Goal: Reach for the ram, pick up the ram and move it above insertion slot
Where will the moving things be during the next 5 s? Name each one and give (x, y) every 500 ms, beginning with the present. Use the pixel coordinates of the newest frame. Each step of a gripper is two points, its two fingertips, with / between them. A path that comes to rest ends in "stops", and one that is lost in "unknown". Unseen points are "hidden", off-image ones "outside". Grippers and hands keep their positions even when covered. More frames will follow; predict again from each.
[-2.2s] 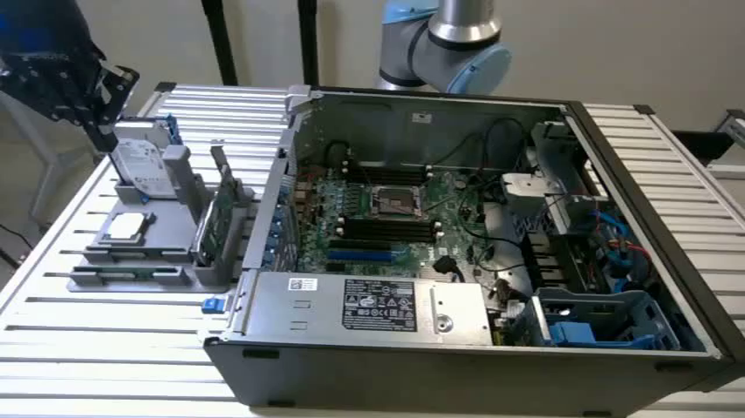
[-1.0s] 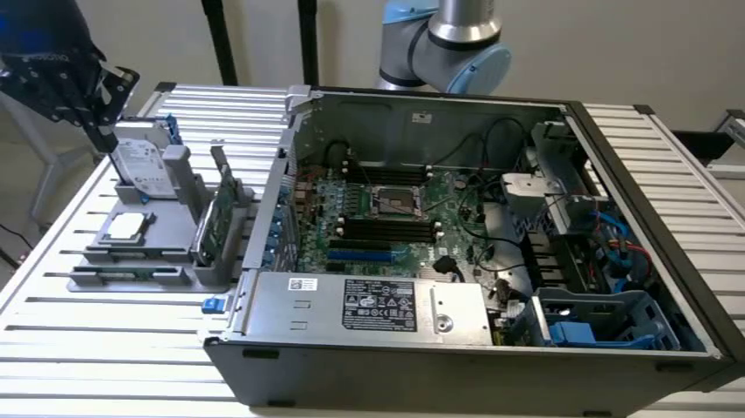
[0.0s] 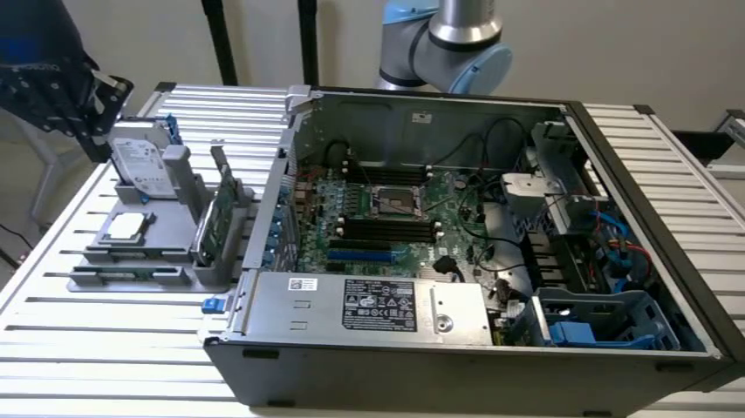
gripper: (106, 156)/(106, 156) (101, 166)/(100, 166) (97, 174)/(96, 174) (95, 175)/(95, 175) stops

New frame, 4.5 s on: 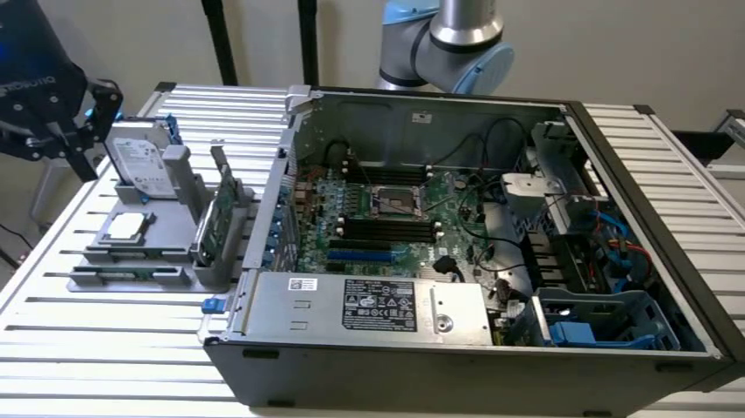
gripper: (92, 176)/(91, 176) (92, 177)/(91, 177) (91, 178)/(91, 178) (91, 179)/(91, 180) (92, 181)/(91, 181) (92, 183)/(91, 183) (92, 184)/(92, 185) (92, 186)/(92, 186) stops

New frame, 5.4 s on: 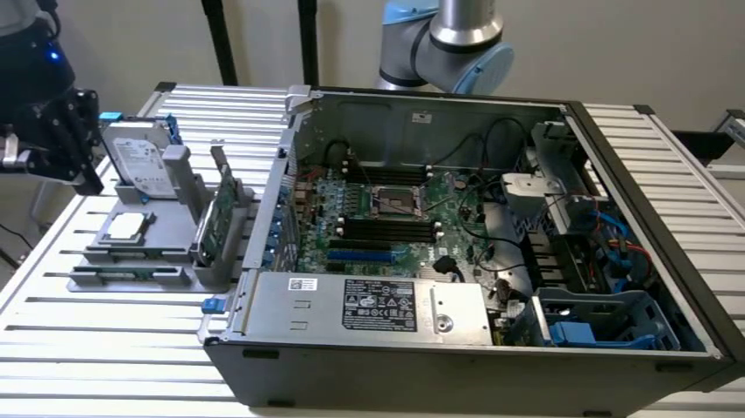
gripper: (94, 192)/(94, 193) (95, 194)/(94, 194) (94, 194)/(94, 195) (97, 188)/(91, 201) (101, 191)/(94, 209) (104, 197)/(97, 215) (108, 203)/(101, 221) (111, 209)/(104, 227) (114, 215)/(107, 232) (116, 221)/(110, 238) (118, 229)/(111, 246)

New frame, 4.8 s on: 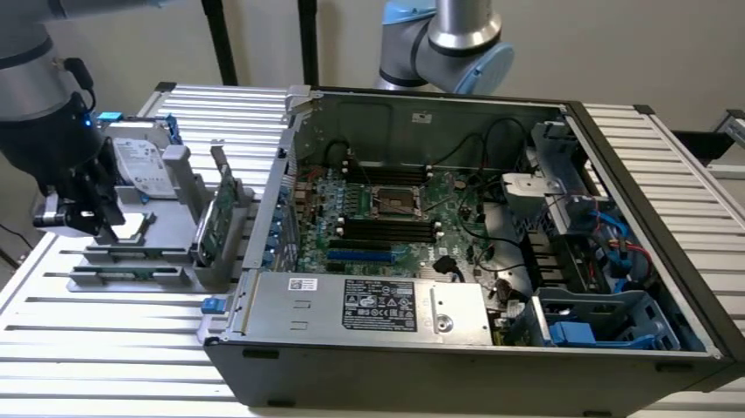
gripper: (117, 225)/(111, 243) (118, 233)/(112, 251) (120, 239)/(114, 257) (122, 244)/(116, 262) (123, 248)/(117, 266) (126, 253)/(120, 270) (128, 256)/(123, 274) (131, 260)/(126, 278) (134, 263)/(128, 281) stops

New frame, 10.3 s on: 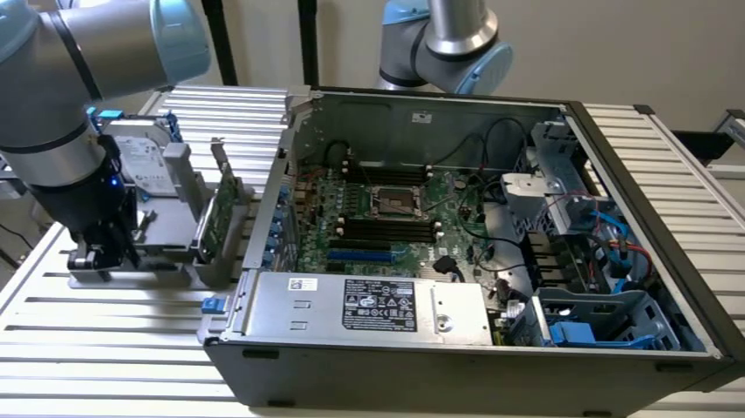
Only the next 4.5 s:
green RAM stick: (125, 266) (118, 258) (112, 250) (113, 237) (115, 225) (117, 213) (126, 202) (141, 193) (156, 183) (171, 173)
gripper: (131, 267)/(130, 269) (127, 261)/(126, 263) (123, 250)/(122, 253) (117, 239)/(116, 242) (118, 228)/(116, 230) (125, 215)/(124, 217) (135, 200)/(134, 203) (147, 186)/(146, 188) (164, 174)/(163, 176) (185, 169)/(184, 171)

